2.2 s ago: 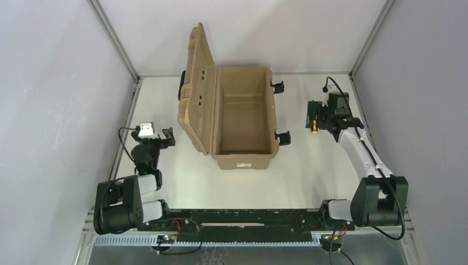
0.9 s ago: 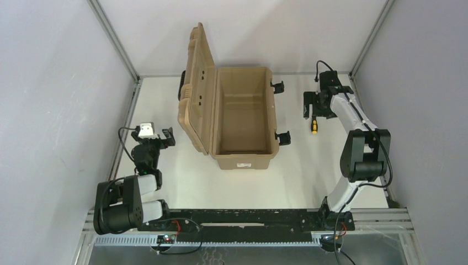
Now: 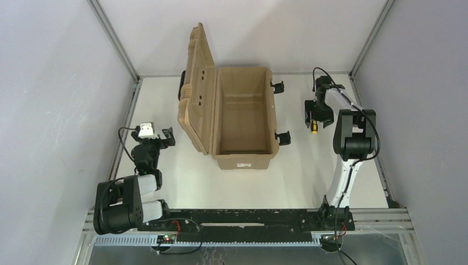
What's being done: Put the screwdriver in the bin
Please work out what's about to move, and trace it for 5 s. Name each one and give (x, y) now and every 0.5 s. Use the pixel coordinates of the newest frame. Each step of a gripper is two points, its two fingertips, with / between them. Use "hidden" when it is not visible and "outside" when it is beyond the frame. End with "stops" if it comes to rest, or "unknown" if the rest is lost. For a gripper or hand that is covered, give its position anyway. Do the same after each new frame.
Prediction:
yellow and black screwdriver: (314, 119) (315, 117) (316, 115) (319, 101) (326, 81) (325, 57) (302, 55) (281, 59) (267, 75) (255, 90) (248, 103)
right gripper: (308, 127)/(325, 127) (311, 127)/(321, 127) (314, 125)/(320, 125) (317, 112)/(323, 112) (322, 94)/(328, 94) (319, 73)/(327, 73) (297, 73)/(305, 74) (277, 78)/(285, 79) (263, 91)/(271, 91) (252, 105)/(259, 105) (245, 116)/(252, 116)

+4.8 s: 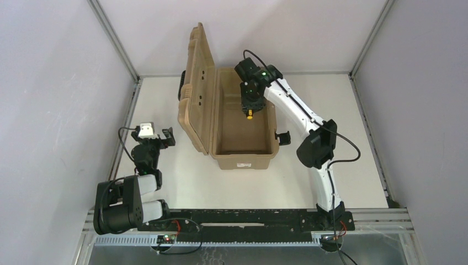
yellow and black screwdriver: (249, 100) (246, 111) (246, 117) stops
right gripper: (246, 113)/(253, 113) (243, 123)/(250, 123) (243, 128)/(249, 128) (243, 129)/(249, 129) (243, 130)/(249, 130) (243, 130)/(250, 130) (242, 129)/(251, 129) (238, 127)/(255, 127) (234, 117)/(256, 117) (238, 98)/(257, 98) (272, 76)/(288, 78)

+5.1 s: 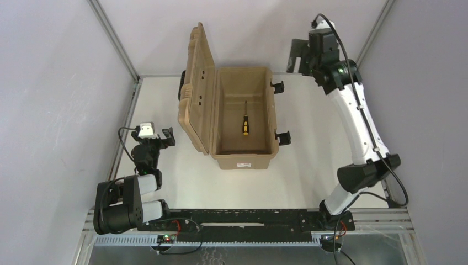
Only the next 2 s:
right gripper: (289, 72)/(305, 74) (307, 112)/(320, 114) (303, 135)/(315, 137) (303, 140)/(314, 144) (303, 143)/(313, 148)

